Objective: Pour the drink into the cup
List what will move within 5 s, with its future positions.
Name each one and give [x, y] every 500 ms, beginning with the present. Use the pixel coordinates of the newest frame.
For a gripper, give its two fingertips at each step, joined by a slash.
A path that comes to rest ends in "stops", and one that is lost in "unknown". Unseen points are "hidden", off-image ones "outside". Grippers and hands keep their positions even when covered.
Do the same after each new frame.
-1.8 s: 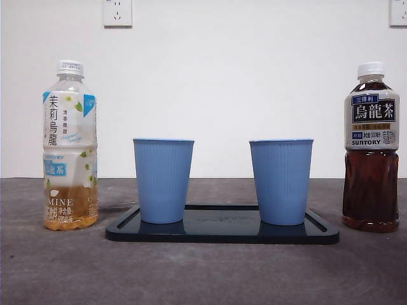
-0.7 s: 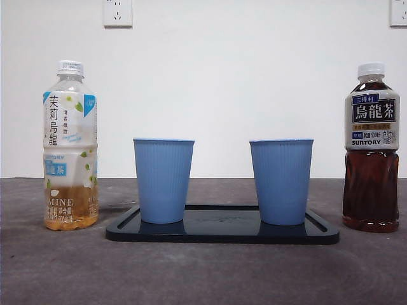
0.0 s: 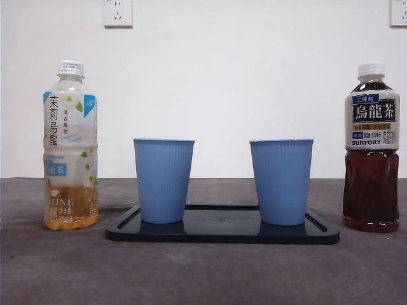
dark oolong tea bottle: [371, 147] [371, 147] [371, 147] [371, 147] [371, 147] [371, 147] [371, 147] [371, 147] [373, 147] [375, 147] [371, 128]
right gripper: outside outside outside outside outside [363, 94]/[406, 110] [345, 126]/[404, 136] [332, 146]/[393, 152] [338, 150]/[387, 155] [344, 154]/[384, 156] [348, 141]/[381, 135]

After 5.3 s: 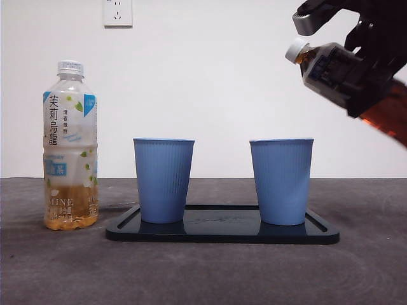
dark oolong tea bottle: [365, 95] [378, 74] [380, 74] [379, 77] [377, 73] [375, 77] [373, 113] [355, 147] [356, 149] [361, 148] [361, 148]
right gripper: [351, 116]/[375, 103] [385, 103]/[390, 81] [397, 104]/[394, 80] [392, 107]/[392, 83] [373, 101]/[387, 81] [353, 92]/[387, 84] [345, 121]/[384, 120] [328, 152]/[367, 151] [328, 141]/[372, 142] [336, 105]/[389, 110] [372, 78]/[406, 88]

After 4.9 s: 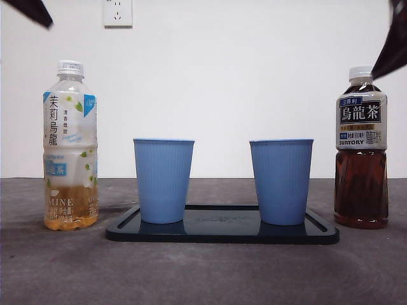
jasmine tea bottle with white label: [71, 147] [71, 147] [71, 147] [71, 147] [71, 147] [69, 147] [69, 144] [64, 107] [31, 89] [49, 88] [65, 94]
left gripper: [51, 26]/[0, 61] [64, 95]/[3, 117] [84, 132]/[23, 148] [102, 144]/[45, 155] [114, 153]/[58, 160] [105, 150]/[65, 155] [105, 147]/[65, 151] [102, 117]/[62, 114] [57, 113]/[25, 100] [64, 118]/[41, 102] [69, 124]/[59, 107]

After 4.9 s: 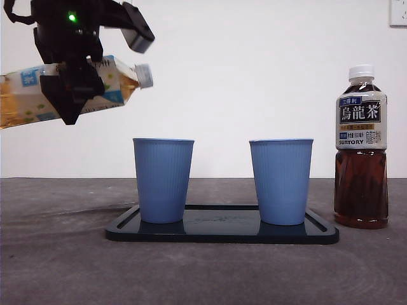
jasmine tea bottle with white label: [65, 93] [65, 95] [68, 97] [70, 95] [70, 95] [70, 89] [66, 68] [49, 51] [19, 52] [36, 88] [60, 124]
left gripper: [70, 124]/[58, 107] [65, 128]/[61, 110] [65, 130]/[63, 111] [66, 128]/[65, 110] [66, 128]/[65, 110] [69, 122]/[65, 104] [77, 97]/[64, 83] [76, 71]/[47, 64] [53, 63]/[16, 60] [74, 98]/[34, 97] [94, 130]/[52, 131]

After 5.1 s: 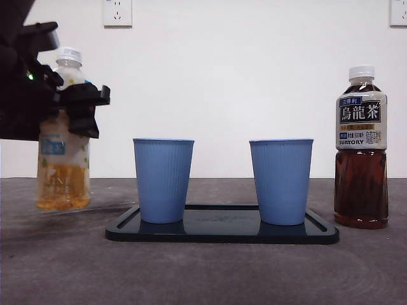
jasmine tea bottle with white label: [65, 131] [75, 146] [80, 146] stops
left gripper: [98, 136]/[56, 138] [106, 150]/[66, 153] [112, 150]/[71, 153] [117, 149]/[72, 152] [117, 134]/[59, 141] [99, 85]/[35, 102] [82, 35]/[18, 67] outside outside outside outside

